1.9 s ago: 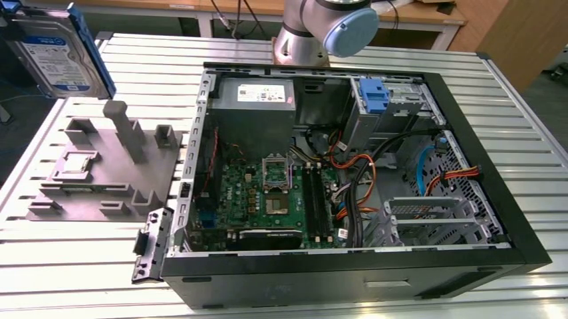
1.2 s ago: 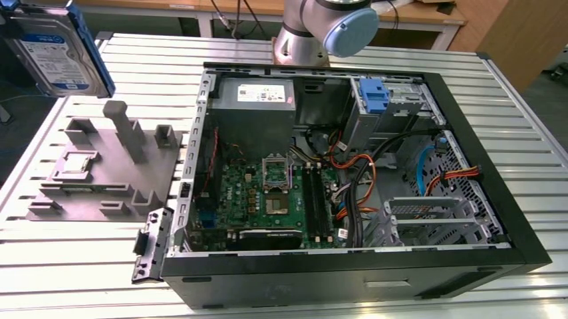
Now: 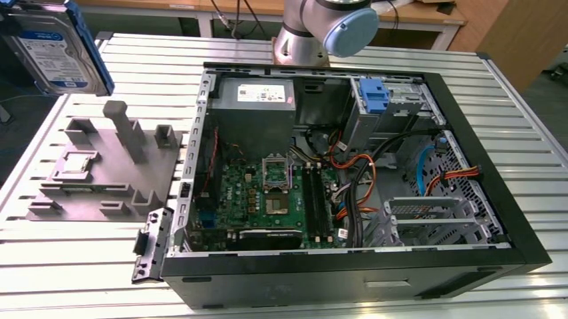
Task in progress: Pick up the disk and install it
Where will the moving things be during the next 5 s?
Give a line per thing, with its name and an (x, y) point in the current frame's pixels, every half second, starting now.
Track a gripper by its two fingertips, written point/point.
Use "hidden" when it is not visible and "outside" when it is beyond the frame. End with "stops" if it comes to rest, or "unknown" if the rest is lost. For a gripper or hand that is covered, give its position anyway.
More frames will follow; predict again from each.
hard disk in blue caddy: (56, 50) (56, 50) (56, 50) (56, 50) (56, 50) (56, 49) (55, 48) (54, 45) (51, 41) (49, 37) (47, 34)
gripper: (24, 23)/(14, 34) (23, 22)/(14, 33) (23, 22)/(14, 33) (23, 22)/(14, 33) (24, 22)/(15, 33) (24, 22)/(15, 33) (23, 20)/(14, 32) (21, 17)/(12, 28) (19, 13)/(9, 24) (15, 7)/(5, 19) (11, 1)/(1, 12)

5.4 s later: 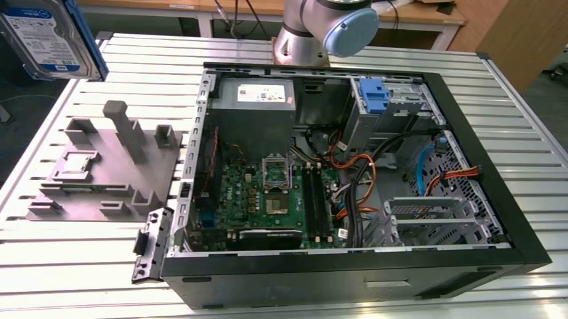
hard disk in blue caddy: (46, 31) (46, 31) (46, 31) (46, 31) (44, 27) (41, 21) (36, 14) (32, 7) (30, 4) stops
gripper: outside/(0, 11) outside outside outside outside outside outside outside outside outside outside

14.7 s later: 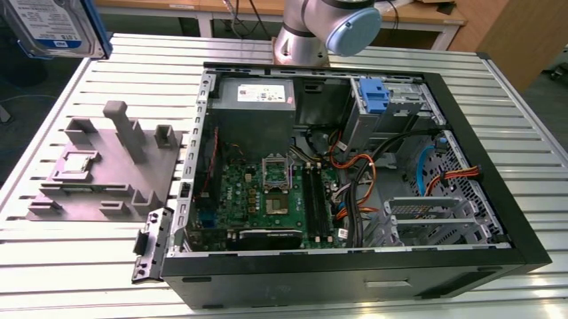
hard disk in blue caddy: (45, 4) (46, 5) (51, 5) (56, 5) (57, 5) (59, 5) (61, 5) stops

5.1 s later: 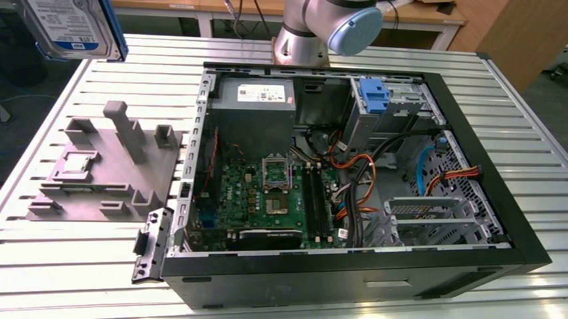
hard disk in blue caddy: (64, 7) (63, 7) (63, 7) (62, 8) (72, 10) (81, 11) (86, 12) (89, 13) (92, 14) (95, 15) (97, 15)

